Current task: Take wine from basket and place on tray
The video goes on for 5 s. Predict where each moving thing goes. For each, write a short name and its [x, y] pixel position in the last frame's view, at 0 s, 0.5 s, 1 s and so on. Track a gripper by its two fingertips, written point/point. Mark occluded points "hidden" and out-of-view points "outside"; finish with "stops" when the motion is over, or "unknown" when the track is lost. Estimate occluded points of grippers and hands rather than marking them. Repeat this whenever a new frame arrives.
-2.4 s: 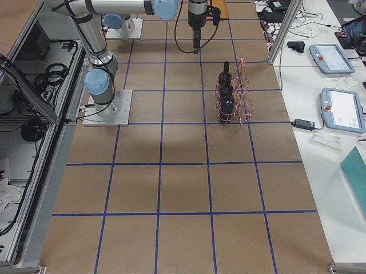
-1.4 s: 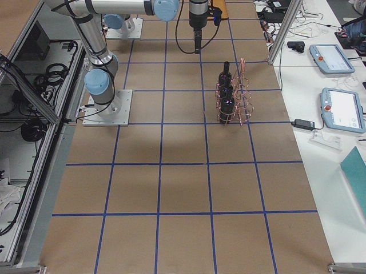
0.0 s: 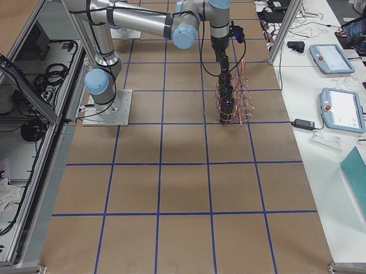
dark wine bottle: [226, 95] [226, 95] [226, 95] [226, 95] [226, 95] [226, 95] [227, 95] [227, 91] [227, 83] [223, 76] [215, 68]
robot's right gripper: [218, 61]/[223, 72] [221, 71]/[226, 80] [225, 74]/[229, 83] [226, 74]/[230, 83] [228, 76]/[231, 83] [228, 76]/[231, 83] [228, 78]/[230, 82] [228, 77]/[230, 81] [230, 67]/[232, 71] [224, 56]/[226, 61] [214, 48]/[215, 52]

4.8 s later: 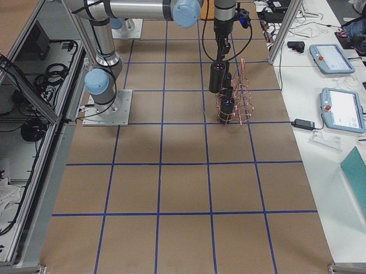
dark wine bottle: [218, 72] [211, 61] [203, 49] [196, 38] [189, 34] [185, 34] stops
robot's left gripper: outside outside outside outside outside outside outside outside outside outside outside/[190, 4]
robot's right gripper: [218, 51]/[219, 56] [209, 38]/[210, 42] [205, 26]/[205, 30] [198, 21]/[198, 25] [190, 19]/[189, 23] [185, 20]/[184, 23] [185, 19]/[183, 24] [191, 9]/[188, 19] [203, 15]/[201, 25] [212, 28]/[211, 38] [208, 31]/[210, 41]

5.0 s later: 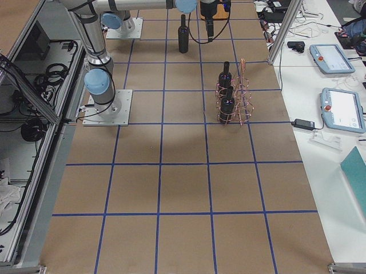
dark wine bottle: [184, 35] [184, 35] [184, 35] [184, 35] [184, 35] [188, 30] [193, 23] hidden hidden hidden hidden
robot's left gripper: outside/[190, 2] [183, 8]/[186, 15] [182, 16]/[184, 23] [182, 18]/[184, 25] [182, 21]/[182, 24] [183, 19]/[183, 22] [192, 6]/[192, 9] outside outside outside outside
robot's right gripper: [209, 31]/[210, 41] [205, 31]/[207, 41] stops

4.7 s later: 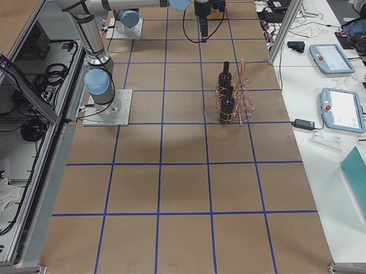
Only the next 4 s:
robot's right gripper: [202, 32]/[204, 42] [202, 31]/[203, 42] [199, 31]/[200, 42] [199, 29]/[200, 40] [199, 28]/[200, 40] [198, 28]/[199, 39] [194, 28]/[195, 39] [192, 30]/[194, 41] [192, 31]/[194, 42]

